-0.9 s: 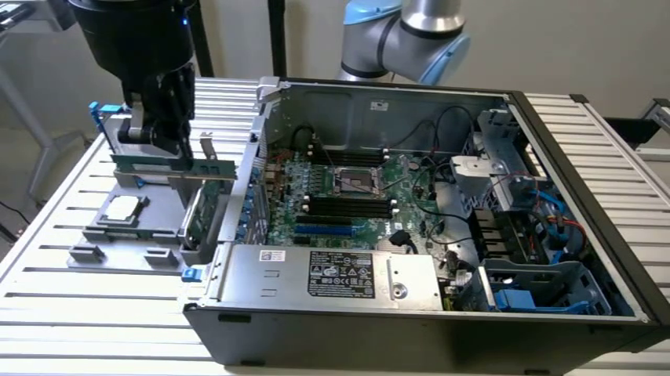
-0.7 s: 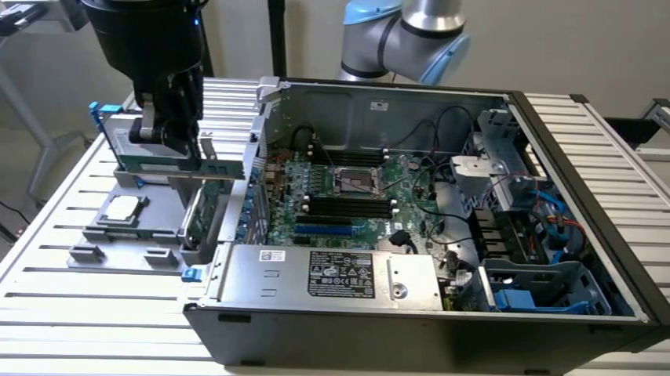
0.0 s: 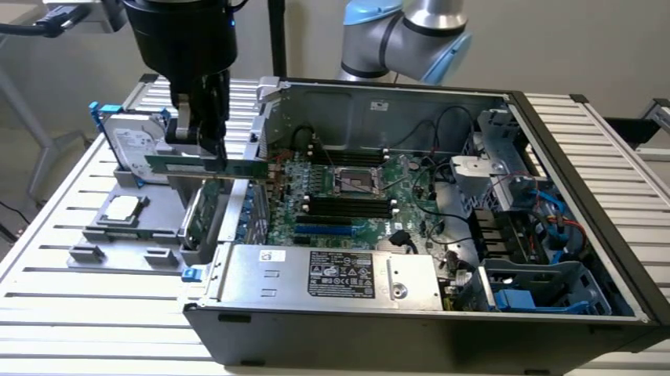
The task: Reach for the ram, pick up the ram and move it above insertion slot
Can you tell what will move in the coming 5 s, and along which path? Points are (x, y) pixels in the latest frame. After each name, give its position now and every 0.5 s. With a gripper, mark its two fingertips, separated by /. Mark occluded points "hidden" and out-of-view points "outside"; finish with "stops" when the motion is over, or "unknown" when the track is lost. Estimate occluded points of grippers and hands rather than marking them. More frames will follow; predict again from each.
green RAM stick: (207, 167) (224, 167) (240, 167) (255, 167) (271, 167) (284, 167) (299, 165) (311, 162) (323, 158) (332, 151) (339, 146)
gripper: (225, 167)/(224, 169) (241, 167)/(241, 169) (257, 167)/(257, 169) (273, 167)/(273, 169) (288, 167)/(288, 169) (301, 167)/(301, 169) (316, 166)/(316, 168) (329, 163)/(329, 165) (339, 158)/(339, 160) (348, 152)/(348, 154) (355, 144)/(355, 146)

